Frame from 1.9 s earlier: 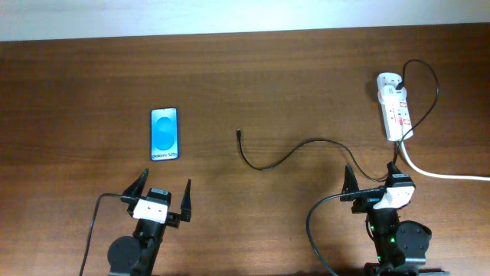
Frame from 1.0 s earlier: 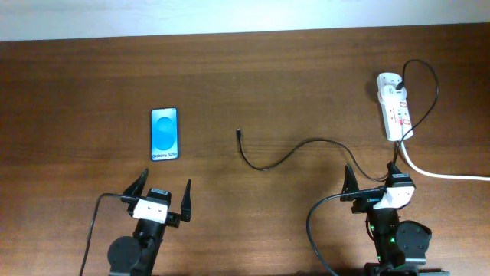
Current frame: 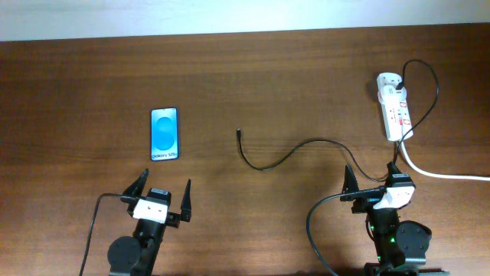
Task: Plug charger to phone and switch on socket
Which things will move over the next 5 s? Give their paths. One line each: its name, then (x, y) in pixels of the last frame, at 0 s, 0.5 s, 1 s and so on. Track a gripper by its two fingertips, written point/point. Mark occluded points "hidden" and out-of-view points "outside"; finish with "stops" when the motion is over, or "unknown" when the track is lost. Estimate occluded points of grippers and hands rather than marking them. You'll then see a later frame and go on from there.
robot's left gripper: (148, 171)/(188, 180) (148, 171)/(188, 180) (148, 171)/(188, 180) (148, 171)/(188, 180) (143, 134)/(187, 148) (141, 135)/(183, 140) (139, 121)/(178, 115) (147, 129)/(182, 124) (146, 132)/(179, 129) (148, 133)/(181, 131) (153, 134)/(178, 134)
robot's right gripper: (349, 165)/(388, 163) (349, 165)/(388, 163) (349, 165)/(388, 163) (349, 165)/(388, 163) (344, 162)/(384, 153) (345, 124)/(384, 118) (337, 130)/(373, 126) (334, 131)/(369, 128) stops

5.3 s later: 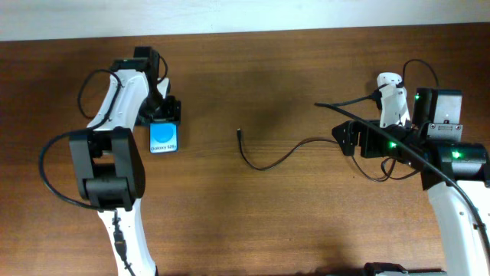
blue Galaxy phone: (163, 127) (173, 109) (180, 97) (218, 104) (233, 96) (235, 79) (234, 81) (234, 82) (234, 83) (234, 85) (248, 107)
robot's left gripper: (152, 129)/(177, 127) (161, 108)/(185, 99) (164, 99)/(190, 81) (217, 121)/(238, 97) (232, 112)/(243, 84) (232, 93)/(237, 60) (231, 94)/(236, 62) (230, 95)/(236, 63) (229, 96)/(235, 64) (229, 96)/(235, 65) (241, 122)/(258, 98)

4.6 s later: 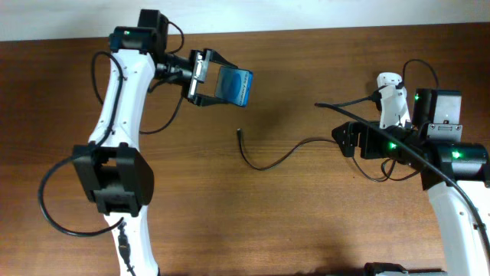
blue Galaxy phone: (234, 86) (252, 112) (260, 110) (260, 110) (260, 110) (308, 92) (330, 67) (313, 51) (303, 45) (300, 48) (242, 60)
robot's left gripper: (229, 100)/(236, 69) (242, 123)/(258, 99) (253, 123)/(265, 96) (257, 123)/(268, 96) (257, 124)/(269, 97) (257, 122)/(275, 87) (291, 65)/(306, 42) (296, 43)/(305, 26) (298, 34)/(299, 31) (299, 36)/(299, 35) (260, 54)/(261, 53)
robot's right gripper: (334, 133)/(369, 130) (328, 128)/(360, 125) (280, 104)/(298, 115) (267, 111)/(274, 115) (269, 112)/(270, 112) (296, 102)/(296, 102) (354, 59)/(354, 59) (315, 56)/(315, 56) (301, 50)/(301, 50) (301, 38)/(298, 69) (285, 88)/(301, 106)

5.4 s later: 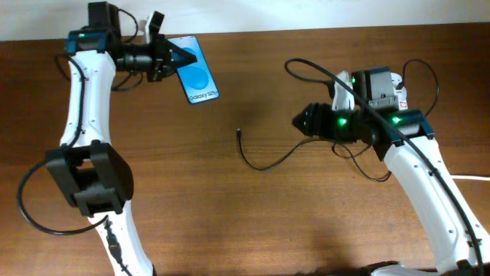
blue Galaxy phone: (193, 70) (166, 76) (165, 81) (165, 82) (166, 83) (177, 84) (204, 86) (222, 81) (224, 81) (229, 84) (232, 85)
black charger cable: (345, 146) (345, 146) (345, 146) (345, 146) (345, 146) (350, 145) (364, 141) (356, 144) (342, 142) stops
robot's left gripper: (196, 58)/(196, 58) (169, 66)/(169, 66) (167, 70)/(167, 70) (167, 72)/(168, 71) (167, 73)/(168, 72) (168, 73)/(168, 73) (208, 74)/(208, 74) (228, 68)/(228, 68) (228, 68)/(228, 67) (239, 73)/(239, 72) (238, 73)/(238, 73)
robot's right gripper: (294, 123)/(312, 128) (245, 131)/(255, 132) (242, 134)/(250, 134) (238, 135)/(246, 135) (234, 141)/(242, 140) (247, 140)/(247, 140) (288, 139)/(288, 139) (276, 147)/(277, 147) (245, 146)/(245, 146) (240, 146)/(240, 146) (240, 143)/(240, 143)

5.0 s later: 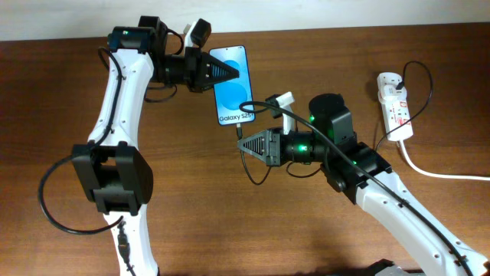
blue Galaxy phone: (232, 85) (232, 87) (232, 88) (232, 88) (233, 89) (236, 90) (238, 91) (237, 94) (234, 102) (232, 112) (233, 121)
robot's left gripper: (238, 73)/(238, 73) (238, 75)/(238, 75) (238, 77)/(238, 76) (238, 77)/(238, 76) (238, 77)/(238, 76) (238, 77)/(238, 76) (244, 81)/(244, 80) (245, 82)/(245, 81) (235, 94)/(236, 93) (237, 102)/(237, 102) (236, 114)/(237, 114)
robot's right gripper: (240, 143)/(240, 143) (239, 144)/(240, 144) (240, 145)/(240, 145) (240, 145)/(240, 145) (240, 145)/(240, 145) (240, 145)/(240, 145) (242, 145)/(242, 145) (242, 146)/(242, 146) (253, 133)/(270, 133) (259, 138)/(280, 139) (259, 139)/(280, 140)

